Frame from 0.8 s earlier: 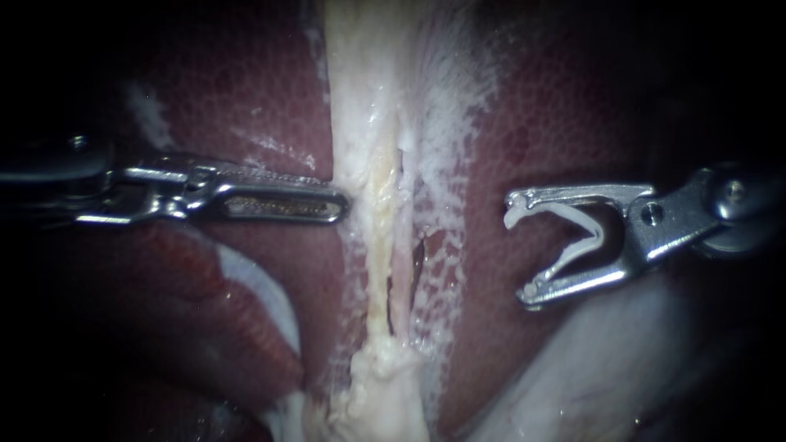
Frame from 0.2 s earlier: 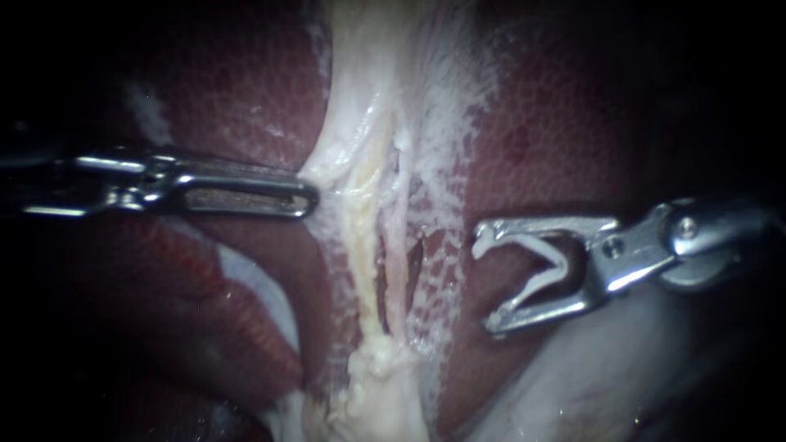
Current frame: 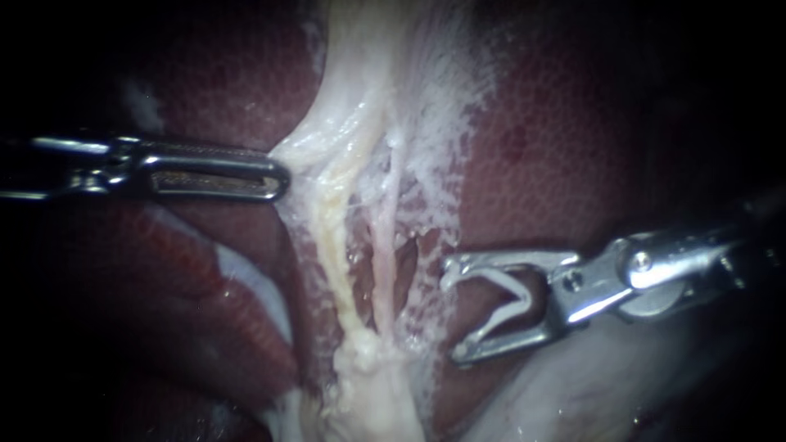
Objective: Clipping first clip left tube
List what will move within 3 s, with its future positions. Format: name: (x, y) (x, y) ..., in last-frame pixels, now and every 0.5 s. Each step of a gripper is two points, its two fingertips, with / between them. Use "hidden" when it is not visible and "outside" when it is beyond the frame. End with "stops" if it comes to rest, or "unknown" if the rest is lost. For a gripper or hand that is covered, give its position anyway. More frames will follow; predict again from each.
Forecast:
white surgical clip: (491, 303) (421, 340) (389, 324) (372, 333) (356, 339) (346, 336) (339, 334)
left gripper: (289, 180)/(284, 176) (278, 182)/(271, 176) (278, 199)/(271, 193) (280, 205)/(273, 199) (281, 210)/(275, 204) stops
right gripper: (443, 263)/(456, 360) (378, 301)/(386, 390) (348, 290)/(357, 373) (333, 299)/(338, 382) (320, 310)/(320, 386) (310, 325)/(307, 368) (302, 338)/(297, 354)

